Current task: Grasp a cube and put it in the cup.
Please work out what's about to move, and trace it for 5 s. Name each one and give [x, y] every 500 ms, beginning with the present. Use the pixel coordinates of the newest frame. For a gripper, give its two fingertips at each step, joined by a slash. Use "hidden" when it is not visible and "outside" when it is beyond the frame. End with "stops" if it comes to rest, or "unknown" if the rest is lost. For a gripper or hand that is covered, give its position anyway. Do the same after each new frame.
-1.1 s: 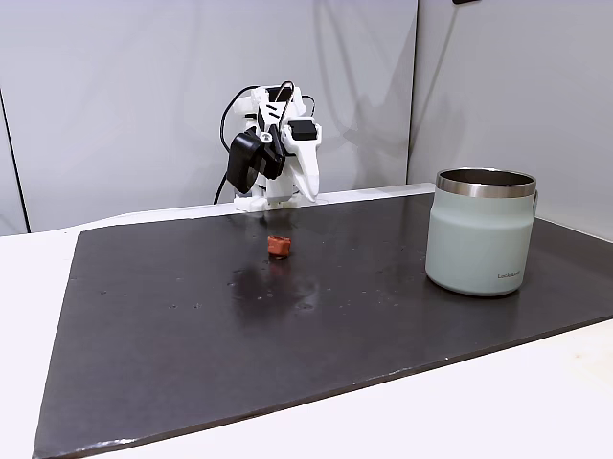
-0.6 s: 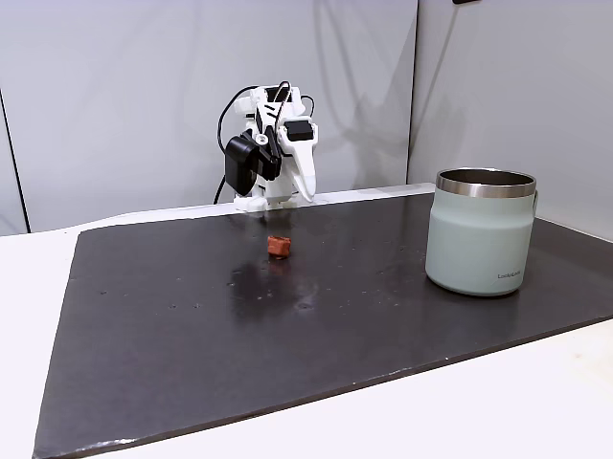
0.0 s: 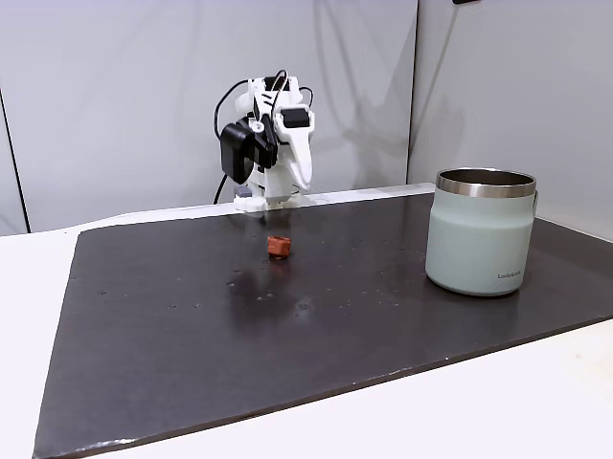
white robot gripper: [307, 186]/[304, 188] [297, 148]/[294, 152] [289, 150]/[286, 152] [287, 170]/[285, 170] [286, 190]/[283, 189] [285, 206]/[282, 199] [285, 221]/[280, 210] [283, 242]/[278, 229] [284, 257]/[279, 244] stops

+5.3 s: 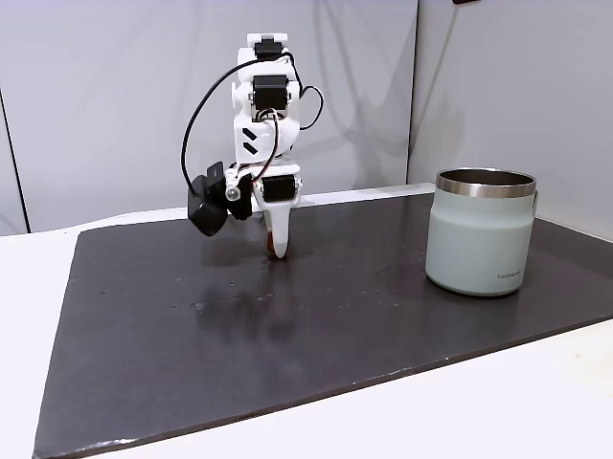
small red-brown cube: [278, 243] [283, 187] [296, 154] [311, 126] [326, 98] [352, 115] [396, 120] [468, 119] [474, 138] [477, 158] [478, 170]
white robot gripper: [280, 257]/[277, 248] [284, 198]/[281, 195] [298, 161]/[293, 161] [313, 130]/[307, 132] [328, 99]/[321, 102] [355, 116]/[345, 118] [405, 120]/[385, 129] [485, 116]/[459, 133] [492, 135]/[465, 153] [495, 135]/[465, 157] [497, 135]/[465, 159]

